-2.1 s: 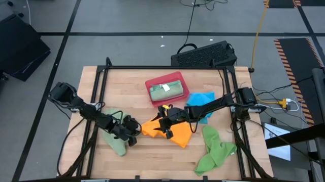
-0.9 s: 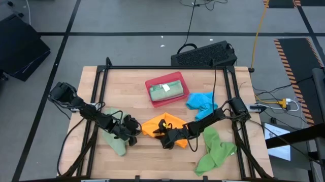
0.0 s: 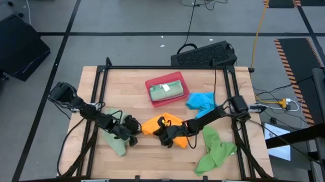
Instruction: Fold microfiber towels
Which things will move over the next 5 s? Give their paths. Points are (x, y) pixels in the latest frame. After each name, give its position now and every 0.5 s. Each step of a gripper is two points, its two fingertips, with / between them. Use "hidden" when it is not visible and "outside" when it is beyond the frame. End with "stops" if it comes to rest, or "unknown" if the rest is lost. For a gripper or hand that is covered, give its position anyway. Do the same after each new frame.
orange microfiber towel: (169, 129) (173, 129) (174, 125) (172, 119) (172, 121) (173, 122) (174, 124) stops
robot's left gripper: (142, 131)/(142, 132) (152, 126)/(152, 126) (157, 111)/(157, 111) (157, 99)/(157, 99) (161, 120)/(161, 120) (167, 127)/(167, 128) (169, 133)/(169, 134) (171, 134)/(171, 136) (172, 137)/(171, 142) (173, 134)/(172, 139) (165, 127)/(166, 132)
robot's right gripper: (153, 132)/(153, 132) (163, 112)/(163, 112) (174, 107)/(174, 107) (180, 101)/(180, 101) (183, 113)/(183, 113) (186, 119)/(186, 119) (186, 124)/(186, 124) (187, 126)/(186, 123) (191, 126)/(190, 122) (181, 127)/(180, 124) (179, 132)/(179, 132)

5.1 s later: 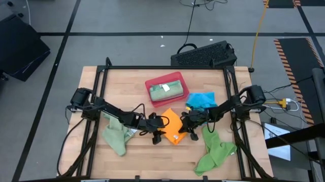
robot's left gripper: (165, 128)/(166, 133) (156, 122)/(160, 127) (160, 124)/(163, 133) (165, 130)/(166, 139) (166, 133)/(166, 143) (167, 132)/(167, 142) (168, 131)/(169, 141) (171, 125)/(172, 131) (175, 132)/(175, 132) (175, 133)/(175, 133) (169, 127)/(169, 132)
robot's right gripper: (179, 133)/(179, 133) (179, 134)/(179, 134) (179, 134)/(179, 134) (180, 144)/(179, 138) (176, 149)/(174, 142) (177, 141)/(177, 141) (173, 134)/(173, 134) (173, 131)/(173, 131) (178, 134)/(177, 128) (177, 133)/(177, 131) (178, 127)/(178, 127)

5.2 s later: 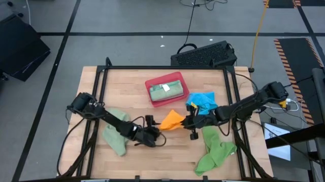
orange microfiber towel: (172, 120) (173, 118) (176, 121) (170, 106) (166, 92) (165, 80) (164, 81) (164, 82) (165, 89) (165, 91) (166, 91)
robot's left gripper: (161, 123)/(161, 131) (162, 118)/(164, 126) (165, 121)/(165, 122) (153, 108)/(154, 108) (150, 88)/(150, 88) (149, 82)/(149, 83) (148, 81)/(148, 82) (152, 88)/(152, 89) (156, 98)/(156, 98) (154, 97)/(154, 98) (153, 96)/(153, 96)
robot's right gripper: (179, 123)/(179, 123) (179, 119)/(179, 118) (180, 118)/(180, 117) (175, 101)/(175, 101) (176, 82)/(176, 82) (175, 73)/(175, 72) (173, 73)/(173, 73) (172, 76)/(172, 76) (174, 83)/(174, 83) (175, 86)/(175, 86) (177, 87)/(177, 87)

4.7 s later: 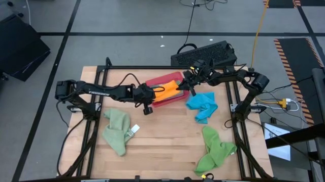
robot's left gripper: (154, 100)/(154, 100) (153, 96)/(153, 98) (150, 93)/(151, 94) (158, 85)/(159, 87) (159, 90)/(160, 91) (162, 87)/(163, 89) (159, 90)/(159, 91) (156, 91)/(157, 92) (156, 89)/(157, 91) (151, 87)/(151, 89) (135, 113)/(136, 115)
robot's right gripper: (176, 88)/(176, 88) (177, 88)/(177, 88) (175, 84)/(175, 84) (175, 83)/(175, 82) (176, 83)/(176, 81) (171, 86)/(171, 83) (168, 86)/(168, 86) (170, 87)/(170, 87) (170, 85)/(170, 85) (173, 84)/(173, 84) (181, 107)/(181, 107)

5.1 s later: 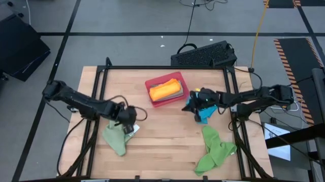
pale green microfiber towel: (117, 130) (117, 130) (122, 135) (125, 139) (125, 139) (129, 139) (137, 139) (146, 139) (153, 139) (160, 140) (163, 142)
robot's left gripper: (131, 118)/(132, 120) (122, 132)/(126, 139) (134, 147)/(134, 147) (144, 137)/(144, 138) (141, 137)/(142, 137) (138, 138)/(141, 143) (143, 146)/(143, 146) (154, 141)/(154, 141) (163, 139)/(164, 140) (165, 136)/(166, 137) (166, 136)/(167, 136)
robot's right gripper: (182, 110)/(182, 110) (183, 118)/(183, 118) (182, 122)/(182, 122) (182, 125)/(182, 125) (187, 131)/(187, 131) (188, 133)/(188, 133) (188, 133)/(188, 133) (185, 135)/(184, 133) (178, 142)/(177, 137) (172, 149)/(170, 144) (174, 151)/(172, 145)

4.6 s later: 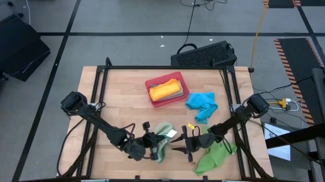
pale green microfiber towel: (161, 141) (164, 142) (162, 140) (161, 137) (161, 137) (161, 139) (166, 134) (171, 130) (175, 126) (175, 132) (180, 136)
robot's left gripper: (166, 136)/(166, 136) (166, 135)/(167, 136) (164, 130)/(164, 130) (163, 126)/(163, 127) (163, 127)/(163, 127) (159, 129)/(160, 131) (152, 130)/(155, 136) (166, 142)/(167, 149) (167, 143)/(168, 149) (169, 141)/(171, 147) (176, 139)/(177, 145)
robot's right gripper: (172, 149)/(171, 143) (174, 149)/(172, 144) (177, 154)/(174, 149) (172, 160)/(169, 153) (167, 158)/(165, 152) (170, 154)/(170, 154) (179, 146)/(179, 146) (182, 139)/(182, 139) (183, 134)/(183, 134) (181, 143)/(181, 142) (192, 152)/(192, 152)

